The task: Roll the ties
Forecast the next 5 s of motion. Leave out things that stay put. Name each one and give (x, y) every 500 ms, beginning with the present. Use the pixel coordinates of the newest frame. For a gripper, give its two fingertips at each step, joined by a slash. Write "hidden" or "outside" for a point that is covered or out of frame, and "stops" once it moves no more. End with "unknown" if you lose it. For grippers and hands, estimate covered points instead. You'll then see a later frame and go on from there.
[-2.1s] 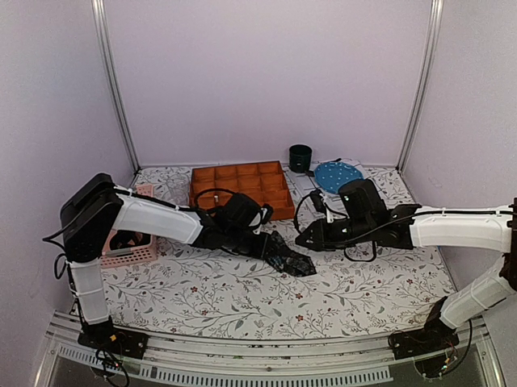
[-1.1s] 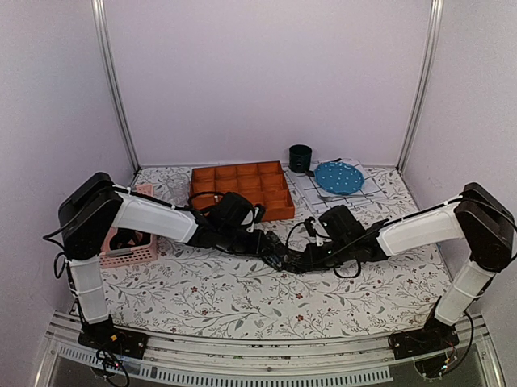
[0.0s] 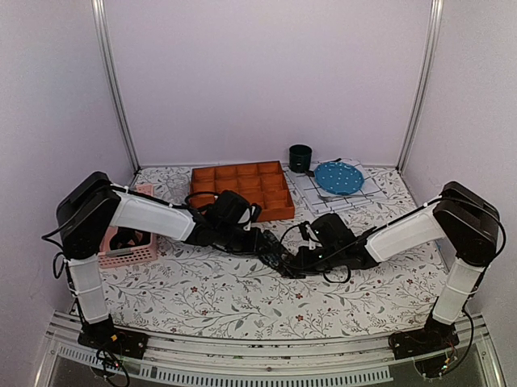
dark floral tie: (281, 256) (281, 256) (282, 256) (283, 257) (286, 257) (291, 258) (293, 257) stops
robot's left gripper: (262, 249)/(268, 249) (263, 247)/(268, 248) (262, 239)/(268, 243) (268, 243)/(274, 248) (271, 246)/(287, 262) (277, 250)/(297, 270) (280, 251)/(300, 272) (276, 250)/(297, 270) (277, 239)/(300, 258) (275, 237)/(298, 254) (238, 224)/(264, 232)
robot's right gripper: (290, 268)/(291, 268) (286, 268)/(291, 269) (305, 238)/(316, 240) (328, 243)/(340, 246) (334, 248)/(345, 251) (325, 252)/(336, 256) (305, 250)/(314, 256) (301, 242)/(308, 249) (310, 240)/(318, 247) (301, 233)/(310, 238) (277, 227)/(286, 231)

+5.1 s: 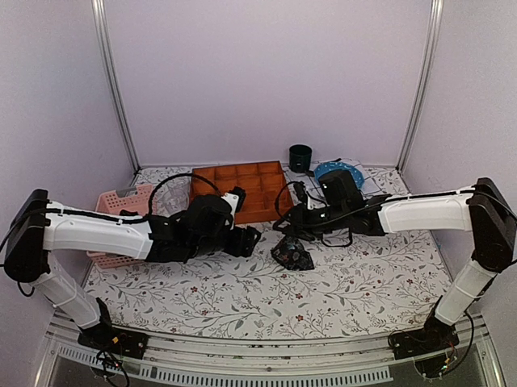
robot's left gripper: (234, 228)/(260, 235) (232, 233)/(257, 239) (235, 238)/(259, 245) (236, 241)/(260, 248) (233, 241)/(257, 247) (223, 247)/(246, 252) (219, 249)/(242, 254) (218, 248)/(242, 254) (218, 249)/(242, 254) (219, 249)/(242, 254) (223, 231)/(246, 234)
robot's right gripper: (273, 228)/(281, 232) (275, 237)/(284, 240) (290, 253)/(298, 256) (296, 252)/(305, 255) (283, 240)/(311, 241) (282, 254)/(310, 245) (279, 261)/(306, 250) (284, 267)/(306, 257) (290, 264)/(303, 258) (283, 267)/(307, 255) (278, 226)/(306, 220)

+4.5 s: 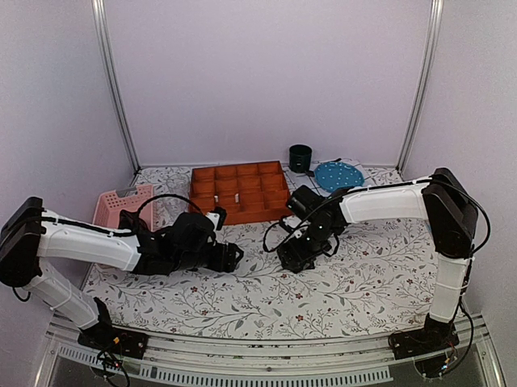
robot's left gripper: (219, 249)/(242, 254) (223, 231)/(246, 234) (211, 208)/(233, 208) (211, 220)/(232, 220) (216, 226)/(236, 225) (229, 237)/(249, 237) (249, 246)/(272, 240) (266, 247)/(286, 237) (271, 253)/(289, 242) (279, 253)/(295, 244) (284, 256)/(296, 249)
robot's right gripper: (283, 267)/(307, 255) (278, 226)/(306, 220) (293, 277)/(303, 274) (294, 290)/(297, 289) (302, 274)/(304, 274) (315, 260)/(317, 260) (325, 254)/(333, 257) (303, 242)/(306, 243) (301, 252)/(304, 253) stops

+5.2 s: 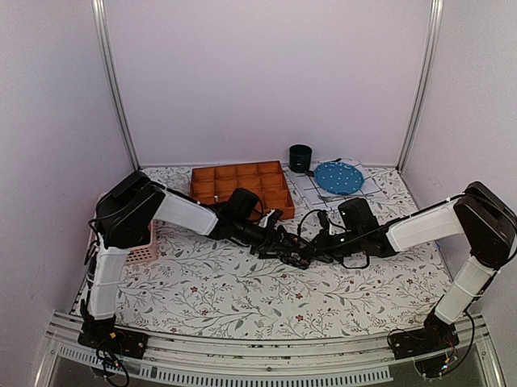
dark floral tie: (295, 252) (295, 252) (294, 247) (292, 216) (288, 182) (285, 185) (282, 192) (278, 196) stops
robot's left gripper: (285, 256)/(297, 248) (288, 255)/(295, 250) (288, 254)/(292, 251) (283, 222)/(287, 218) (282, 181)/(286, 176) (279, 191)/(283, 186) (275, 198)/(280, 193) (264, 200)/(269, 196) (267, 201)/(272, 197) (270, 204)/(282, 195) (262, 201)/(285, 185)
robot's right gripper: (301, 253)/(304, 254) (302, 254)/(304, 255) (302, 254)/(304, 255) (326, 187)/(329, 188) (336, 219)/(340, 220) (341, 219)/(345, 220) (344, 220)/(347, 221) (344, 222)/(348, 222) (345, 224)/(349, 224) stops

